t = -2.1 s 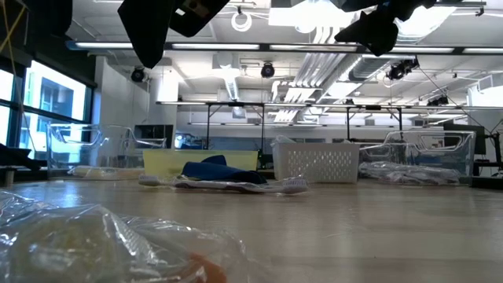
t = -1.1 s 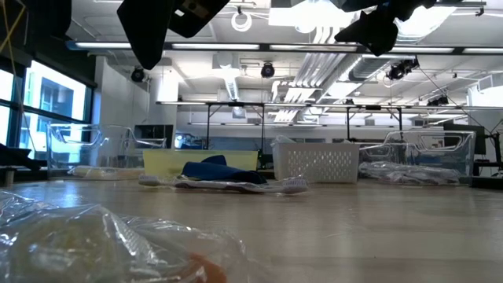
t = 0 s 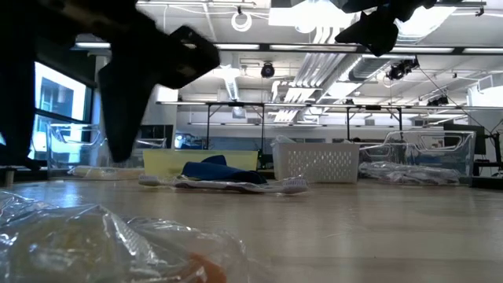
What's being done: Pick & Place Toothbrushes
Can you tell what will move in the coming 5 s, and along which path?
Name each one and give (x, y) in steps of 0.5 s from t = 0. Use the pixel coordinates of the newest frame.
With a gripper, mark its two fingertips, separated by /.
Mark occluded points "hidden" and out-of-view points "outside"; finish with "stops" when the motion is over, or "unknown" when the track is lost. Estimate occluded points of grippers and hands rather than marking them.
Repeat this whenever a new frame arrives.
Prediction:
wrapped orange toothbrush: (94, 238) (94, 238) (95, 238) (97, 238) (99, 237) (104, 233) (108, 226) (169, 136) (208, 73) (168, 77) (133, 94)
robot's left gripper: (122, 134)/(38, 117) (109, 173)/(18, 165) (108, 184)/(16, 180) (114, 190)/(23, 188) (118, 187)/(43, 186) (93, 186)/(79, 186) (94, 181)/(94, 181) (173, 112)/(173, 112) (220, 62)/(220, 62) (182, 74)/(182, 74) (144, 93)/(144, 93)
robot's right gripper: (345, 12)/(339, 38) (345, 12)/(339, 38) (345, 12)/(339, 38) (345, 12)/(339, 38) (345, 12)/(339, 38) (345, 12)/(339, 38) (345, 12)/(339, 38) (351, 21)/(345, 46) (368, 24)/(357, 51) (370, 29)/(359, 54) (363, 42)/(355, 62)

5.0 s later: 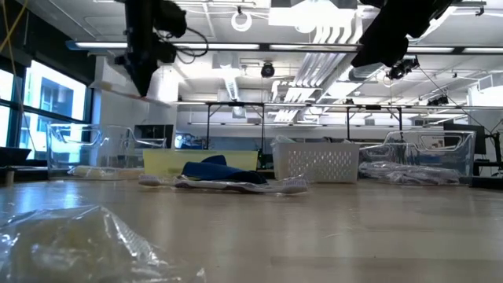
wrapped orange toothbrush: (132, 95) (119, 131) (116, 140) (109, 167) (108, 171) stops
robot's left gripper: (143, 95)/(143, 95) (130, 133)/(130, 133) (121, 141)/(121, 141) (120, 141)/(125, 142) (133, 139)/(139, 140) (135, 139)/(140, 139) (135, 139)/(141, 140) (159, 135)/(163, 136) (209, 113)/(211, 113) (243, 67)/(243, 64) (248, 38)/(248, 27)

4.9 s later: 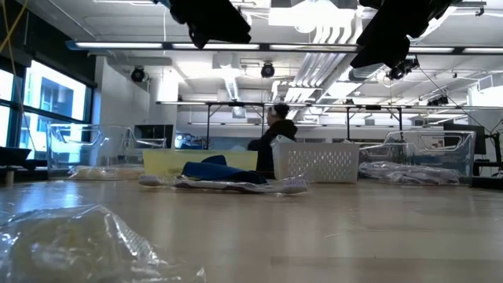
robot's left gripper: (248, 40)/(247, 31) (247, 39)/(249, 27) (260, 6)/outside outside (143, 69)/(111, 54) (134, 105)/(99, 95) (132, 103)/(96, 91) (135, 101)/(100, 88) (111, 118)/(57, 105) (127, 115)/(50, 94) (126, 110)/(45, 88)

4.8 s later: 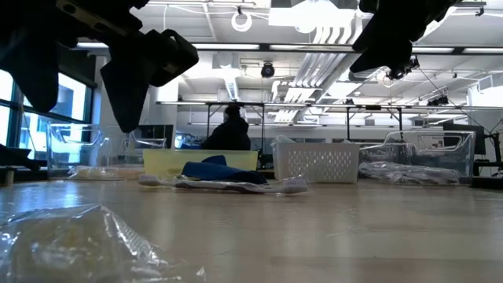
wrapped orange toothbrush: (59, 250) (59, 250) (59, 250) (59, 250) (45, 252) (31, 252) (87, 234) (196, 198) (264, 122) (185, 70) (139, 87)
robot's left gripper: (128, 115)/(56, 91) (83, 107)/outside outside outside outside outside outside (188, 191)/(186, 192) (265, 124)/(265, 123) (190, 66)/(191, 66) (136, 87)/(137, 87)

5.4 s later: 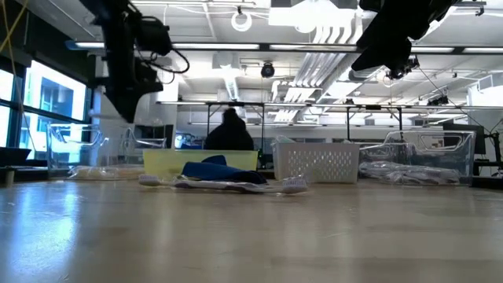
wrapped orange toothbrush: (127, 119) (118, 138) (112, 153) (105, 172) stops
robot's left gripper: (125, 120)/(127, 120) (112, 142)/(114, 142) (110, 140)/(120, 143) (114, 137)/(127, 140) (115, 138)/(128, 140) (145, 103)/(153, 105) (197, 53)/(202, 50) (206, 43)/(211, 35) stops

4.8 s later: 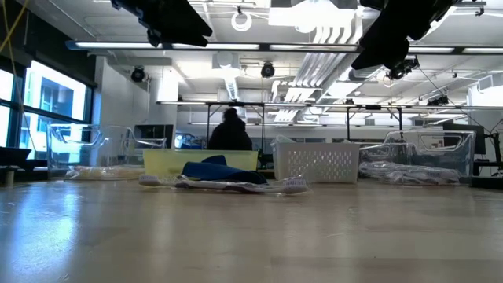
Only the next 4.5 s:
robot's left gripper: (207, 43)/(212, 33) (212, 53)/(215, 42) (213, 57)/(217, 45) (212, 59)/(218, 44) (212, 58)/(216, 46) (212, 57)/(214, 43) (175, 100)/(176, 91) (170, 142)/(173, 139) (159, 181)/(162, 180) (161, 182)/(164, 181)
robot's right gripper: (362, 46)/(355, 65) (362, 46)/(355, 65) (363, 47)/(356, 66) (363, 47)/(356, 66) (360, 48)/(355, 67) (359, 49)/(355, 68) (354, 61)/(353, 78) (352, 71)/(351, 87) (355, 79)/(354, 93) (355, 79)/(354, 93)

